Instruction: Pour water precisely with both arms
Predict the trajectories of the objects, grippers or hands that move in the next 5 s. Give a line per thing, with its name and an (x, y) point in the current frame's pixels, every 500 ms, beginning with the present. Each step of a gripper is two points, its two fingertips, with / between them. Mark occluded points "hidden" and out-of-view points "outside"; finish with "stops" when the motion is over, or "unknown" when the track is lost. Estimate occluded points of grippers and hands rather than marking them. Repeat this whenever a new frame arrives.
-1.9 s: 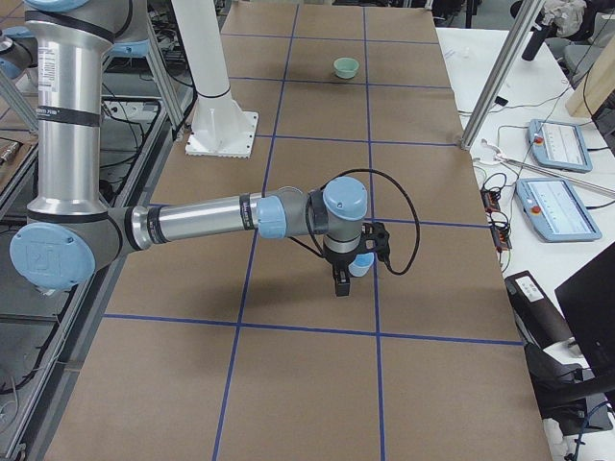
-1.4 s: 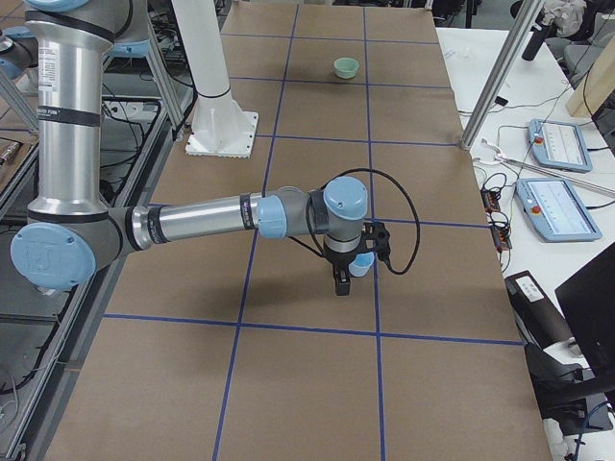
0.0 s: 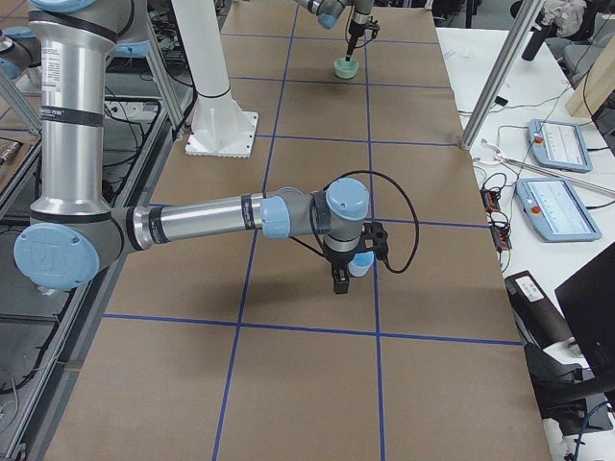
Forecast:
pale green bowl: (346, 67) (349, 72) (353, 77) (356, 82) (349, 99) (341, 116) (334, 130) stops
robot's left gripper: (350, 54)/(347, 62) (349, 62)/(346, 68) (348, 69)/(348, 69) (355, 80)/(355, 80) (343, 109)/(343, 109) (338, 123)/(338, 123) (334, 126)/(334, 126) (336, 123)/(336, 127) (343, 105)/(344, 113) (345, 99)/(346, 107) (346, 98)/(348, 105)
robot's right gripper: (333, 259)/(338, 290) (333, 258)/(339, 288) (334, 257)/(340, 287) (335, 255)/(341, 285) (335, 255)/(341, 285) (334, 256)/(340, 286) (334, 256)/(340, 286) (336, 257)/(343, 287) (342, 255)/(354, 283) (349, 255)/(364, 280) (346, 242)/(363, 265)

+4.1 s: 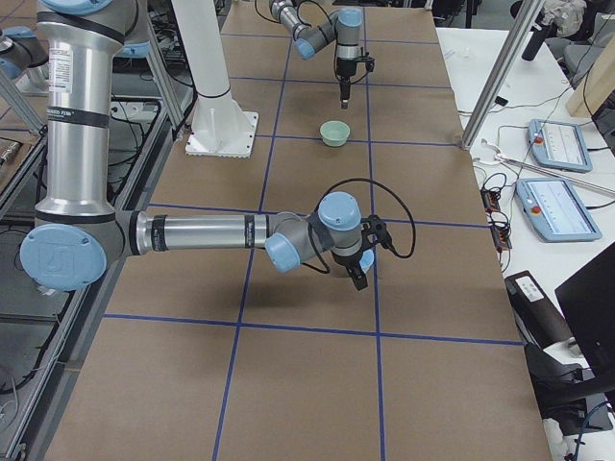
light blue cup: (360, 261) (360, 261) (360, 261) (360, 261) (360, 261) (360, 261) (360, 261) (361, 258) (361, 256) (366, 236) (365, 200)
robot's left gripper: (344, 103)/(344, 110) (345, 99)/(347, 106) (347, 97)/(348, 105) (346, 97)/(348, 104) (346, 97)/(348, 104) (346, 97)/(348, 104) (346, 97)/(348, 104) (346, 97)/(348, 104) (346, 97)/(348, 104) (347, 96)/(349, 103) (353, 80)/(355, 87)
robot's right gripper: (344, 257)/(358, 284) (349, 249)/(365, 273) (345, 242)/(363, 265) (348, 244)/(365, 266) (346, 245)/(363, 266) (344, 247)/(361, 269) (350, 250)/(366, 271) (353, 249)/(369, 269) (355, 249)/(369, 267) (361, 234)/(373, 248) (366, 188)/(378, 202)

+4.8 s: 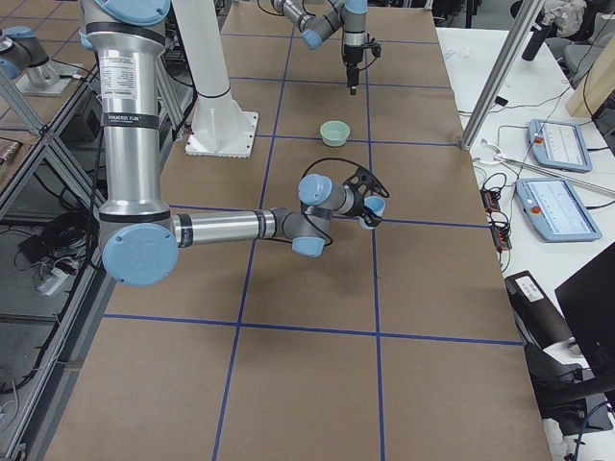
light blue cup: (371, 212) (356, 180) (340, 147) (329, 123) (330, 123) stops
robot's left gripper: (350, 89)/(353, 96) (356, 66)/(357, 73) (360, 60)/(360, 67) (362, 55)/(361, 63) stops
robot's right gripper: (367, 206)/(379, 220) (362, 162)/(372, 175) (342, 126)/(350, 135) (326, 121)/(334, 126) (325, 120)/(335, 121) (326, 124)/(337, 124) (330, 124)/(342, 122) stops

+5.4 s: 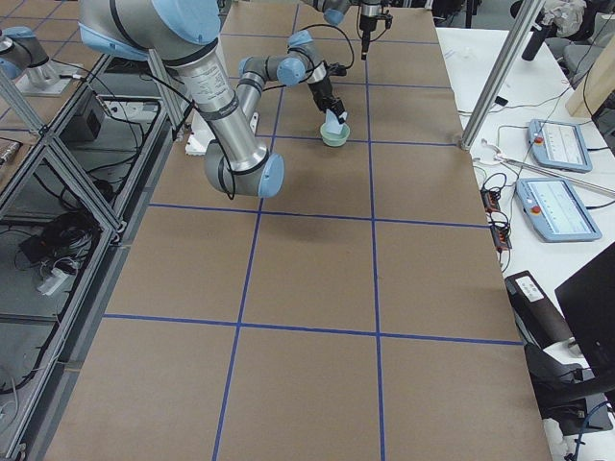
light blue cup: (333, 122) (347, 145) (352, 178) (350, 216) (348, 241) (346, 246) (343, 252) stops
robot's left gripper: (364, 53)/(363, 61) (364, 54)/(364, 61) (366, 54)/(365, 61) (366, 54)/(366, 61) (366, 54)/(366, 61) (367, 58)/(368, 65) (362, 71)/(364, 79) (353, 86)/(356, 94) (345, 97)/(348, 105) (333, 108)/(334, 117) (331, 119)/(332, 128)
robot's right gripper: (332, 122)/(342, 124) (347, 135)/(354, 145) (353, 177)/(360, 192) (348, 215)/(354, 232) (351, 235)/(356, 253) (349, 242)/(354, 260) (343, 241)/(350, 265) (341, 239)/(349, 263) (345, 237)/(353, 263) (356, 236)/(365, 264) (368, 243)/(380, 270)

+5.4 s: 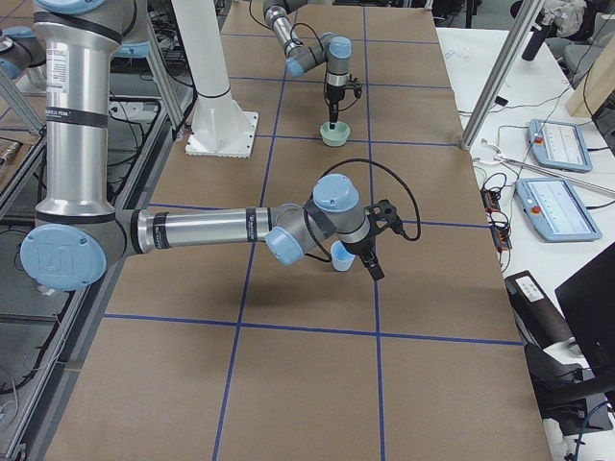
pale green bowl: (334, 134) (334, 117) (334, 101) (334, 81) (334, 60) stops
robot's left gripper: (332, 123)/(333, 130) (333, 126)/(333, 126) (336, 101)/(336, 101) (333, 64)/(333, 65) (335, 52)/(335, 52) (336, 48)/(336, 48) (336, 49)/(335, 49) (340, 41)/(339, 47) (355, 11)/(352, 18) outside outside
robot's right gripper: (365, 249)/(379, 276) (352, 260)/(366, 289) (353, 263)/(369, 291) (353, 264)/(368, 293) (352, 264)/(366, 294) (352, 264)/(366, 294) (352, 264)/(366, 294) (351, 265)/(365, 295) (352, 269)/(364, 300) (357, 266)/(367, 298) (357, 267)/(366, 299)

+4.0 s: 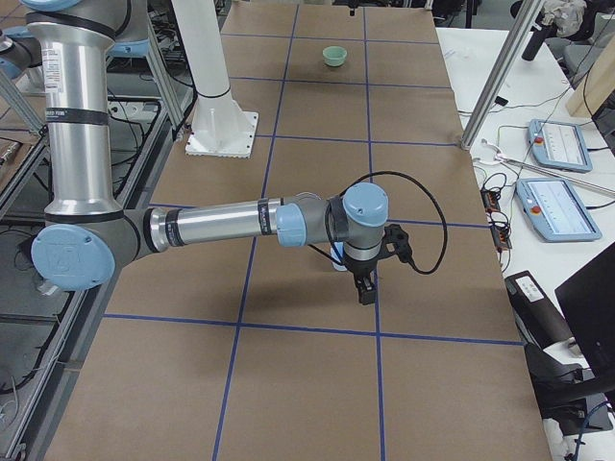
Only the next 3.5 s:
robot's left gripper: (355, 12)/(351, 19) outside stops
robot's right gripper: (352, 269)/(364, 299) (357, 266)/(367, 298) (357, 267)/(366, 299) (358, 266)/(367, 298) (361, 262)/(370, 294) (366, 258)/(375, 290) (368, 257)/(377, 288) (366, 264)/(374, 295)

